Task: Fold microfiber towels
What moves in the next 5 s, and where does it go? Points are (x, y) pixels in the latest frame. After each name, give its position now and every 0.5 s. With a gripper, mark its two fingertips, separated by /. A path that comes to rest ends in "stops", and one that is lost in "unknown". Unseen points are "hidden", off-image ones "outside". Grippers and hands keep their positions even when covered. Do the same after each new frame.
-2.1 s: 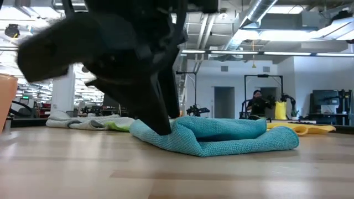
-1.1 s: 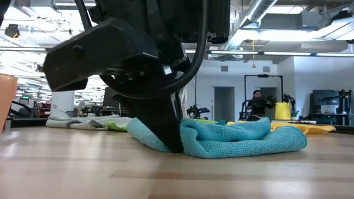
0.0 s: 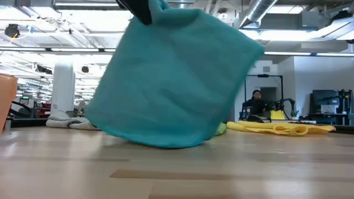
teal microfiber towel: (170, 78) (115, 52) (48, 34) (17, 34) (6, 33) (3, 33) (1, 36) (12, 30) (30, 4) hidden hidden
robot's left gripper: (148, 26)/(148, 26) outside outside outside outside outside outside outside outside outside outside

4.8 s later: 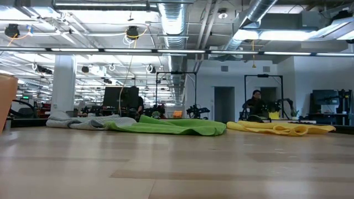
teal microfiber towel: hidden hidden hidden hidden (8, 21) (17, 26) (20, 26) (19, 22) (24, 18) (29, 19) (43, 11)

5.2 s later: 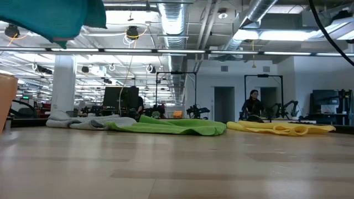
teal microfiber towel: (51, 6) (32, 14) (13, 22) (2, 32) (2, 45) (3, 50) hidden hidden hidden hidden hidden

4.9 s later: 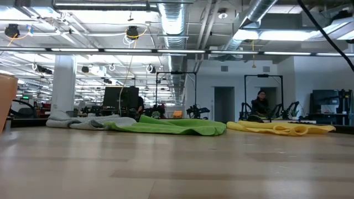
robot's left gripper: outside outside outside outside outside outside outside outside outside (20, 28)/(4, 22) (72, 47)/(68, 48)
robot's right gripper: outside outside outside outside outside outside outside outside outside (211, 11)/(206, 15) (219, 85)/(215, 82)

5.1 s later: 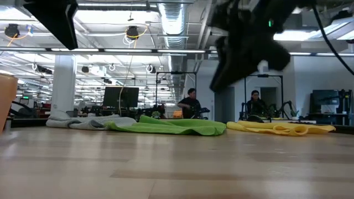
green microfiber towel: (169, 127) (169, 127) (169, 127) (171, 128) (173, 128) (176, 128) (180, 127) (182, 127) (182, 127) (182, 127) (181, 119)
robot's left gripper: (75, 49)/(72, 50) (80, 52)/(78, 53) (82, 51)/(79, 53) (86, 51)/(85, 51) (103, 61)/(99, 60) (118, 90)/(112, 94) (128, 102)/(119, 101) (124, 130)/(112, 133) (114, 127)/(103, 131) (110, 128)/(107, 129) (99, 126)/(99, 126)
robot's right gripper: (215, 94)/(211, 91) (218, 124)/(213, 120) (217, 138)/(211, 133) (216, 138)/(215, 137) (230, 131)/(230, 131) (243, 116)/(243, 116) (245, 104)/(245, 104) (248, 104)/(248, 104) (250, 106)/(250, 105) (248, 105)/(248, 104) (256, 90)/(255, 90)

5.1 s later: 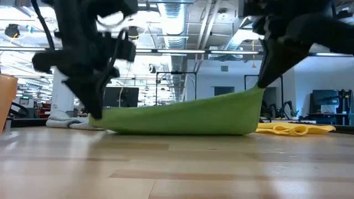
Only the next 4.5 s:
green microfiber towel: (181, 117) (179, 106) (178, 104) (179, 109) (180, 113) (181, 123) (181, 128) stops
robot's left gripper: (97, 119)/(97, 119) (100, 64)/(100, 64) (115, 73)/(115, 73) (128, 82)/(128, 82) (132, 96)/(132, 96) (134, 92)/(135, 95) (131, 98)/(128, 98) (124, 111)/(119, 114) (123, 128)/(117, 134) (123, 125)/(123, 125)
robot's right gripper: (261, 86)/(261, 86) (269, 67)/(269, 67) (243, 71)/(243, 71) (232, 91)/(232, 90) (230, 98)/(230, 98) (231, 105)/(232, 100) (233, 102)/(231, 94) (231, 84)/(229, 79) (229, 84)/(227, 79) (237, 87)/(234, 81)

